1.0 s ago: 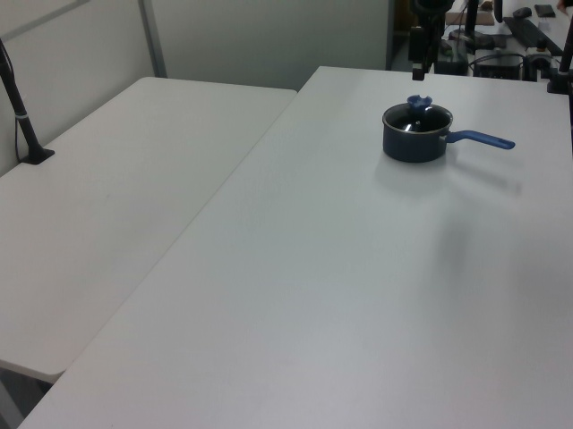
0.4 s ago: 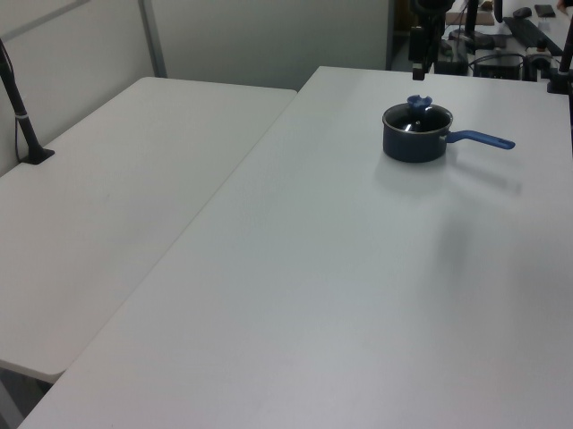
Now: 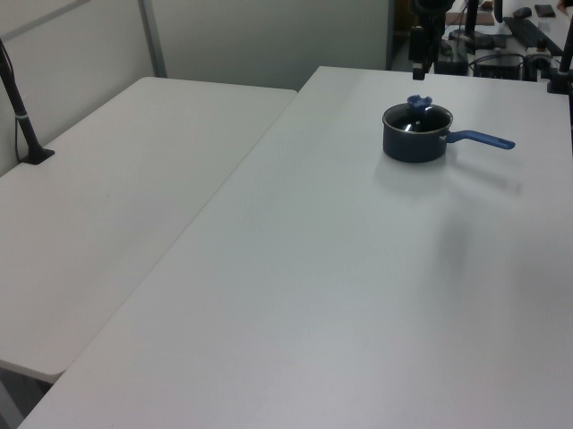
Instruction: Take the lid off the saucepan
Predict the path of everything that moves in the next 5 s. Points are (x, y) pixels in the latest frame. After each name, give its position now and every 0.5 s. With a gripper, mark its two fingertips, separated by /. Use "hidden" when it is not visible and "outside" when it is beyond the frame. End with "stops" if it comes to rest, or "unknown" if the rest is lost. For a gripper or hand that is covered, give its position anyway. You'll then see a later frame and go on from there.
glass lid with blue knob: (417, 116) (417, 116) (417, 116) (417, 116) (417, 116) (417, 116) (417, 116) (415, 113) (413, 124) (414, 165) (419, 201)
gripper: (432, 63)/(419, 80) (437, 54)/(423, 70) (440, 55)/(425, 70) (441, 68)/(432, 83) (431, 88)/(422, 103) (426, 93)/(415, 107) (425, 103)/(415, 114) (424, 100)/(416, 109) (414, 100)/(409, 110) (418, 147)/(415, 159) (424, 186)/(422, 200)

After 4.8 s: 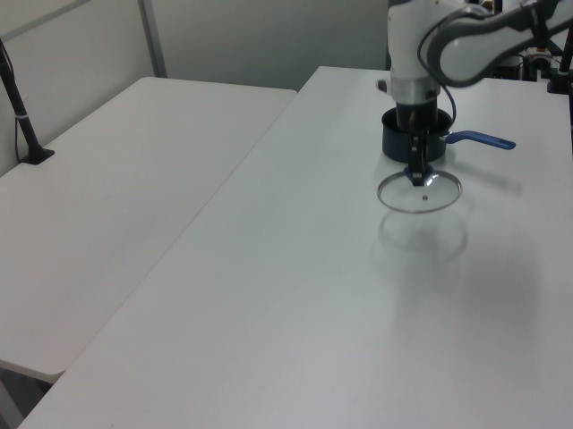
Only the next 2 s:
glass lid with blue knob: (419, 190) (419, 214) stops
gripper: (422, 172)/(420, 185) (422, 197)/(419, 212) (422, 201)/(420, 216) (427, 169)/(422, 193) (428, 97)/(420, 119)

